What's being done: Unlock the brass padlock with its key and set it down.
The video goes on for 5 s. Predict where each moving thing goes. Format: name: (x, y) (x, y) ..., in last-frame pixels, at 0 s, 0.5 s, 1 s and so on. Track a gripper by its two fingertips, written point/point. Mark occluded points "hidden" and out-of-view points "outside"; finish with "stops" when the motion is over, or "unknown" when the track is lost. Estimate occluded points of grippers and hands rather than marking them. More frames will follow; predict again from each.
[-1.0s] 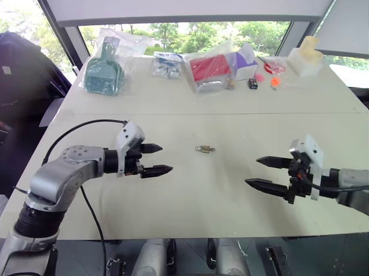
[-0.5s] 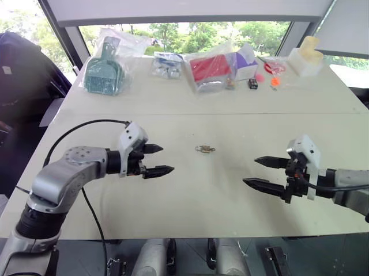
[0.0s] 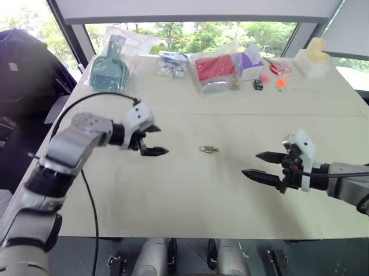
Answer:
brass padlock: (207, 150) (207, 150) (207, 150) (211, 146) (222, 124) (225, 118) (227, 117) (223, 110) (219, 105) (221, 103) (225, 103)
small metal key: (216, 150) (215, 150) (216, 150) (219, 146) (231, 123) (233, 116) (237, 115) (233, 110) (228, 105) (230, 104) (236, 104)
left gripper: (169, 151)/(161, 130) (207, 155)/(206, 134) (210, 162)/(211, 144) (214, 151)/(214, 143) (226, 130)/(225, 120) (229, 124)/(228, 113) (232, 122)/(232, 111) (228, 116)/(228, 105) (222, 110)/(224, 98) (224, 109)/(226, 97) (227, 111)/(231, 98)
right gripper: (241, 171)/(255, 155) (240, 169)/(257, 156) (237, 167)/(256, 155) (235, 158)/(254, 148) (232, 120)/(247, 118) (232, 113)/(238, 113) (234, 113)/(238, 112) (230, 109)/(233, 108) (226, 103)/(228, 103) stops

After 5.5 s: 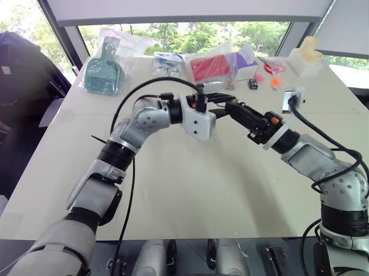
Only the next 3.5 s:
brass padlock: (229, 103) (228, 105) (228, 106) (227, 107) (224, 109) (223, 125) (224, 144) (227, 149)
small metal key: (241, 104) (240, 107) (240, 108) (239, 110) (235, 113) (234, 128) (234, 146) (236, 152)
left gripper: (231, 112)/(236, 98) (228, 112)/(229, 93) (225, 111)/(221, 85) (223, 109)/(216, 78) (220, 107)/(214, 74) (203, 115)/(191, 89) (189, 146)/(178, 124) (188, 158)/(179, 135)
right gripper: (225, 106)/(229, 103) (224, 108)/(228, 106) (224, 110)/(228, 108) (223, 112)/(226, 109) (220, 114)/(223, 112) (220, 130)/(223, 128) (221, 147)/(223, 146) (221, 152)/(223, 150)

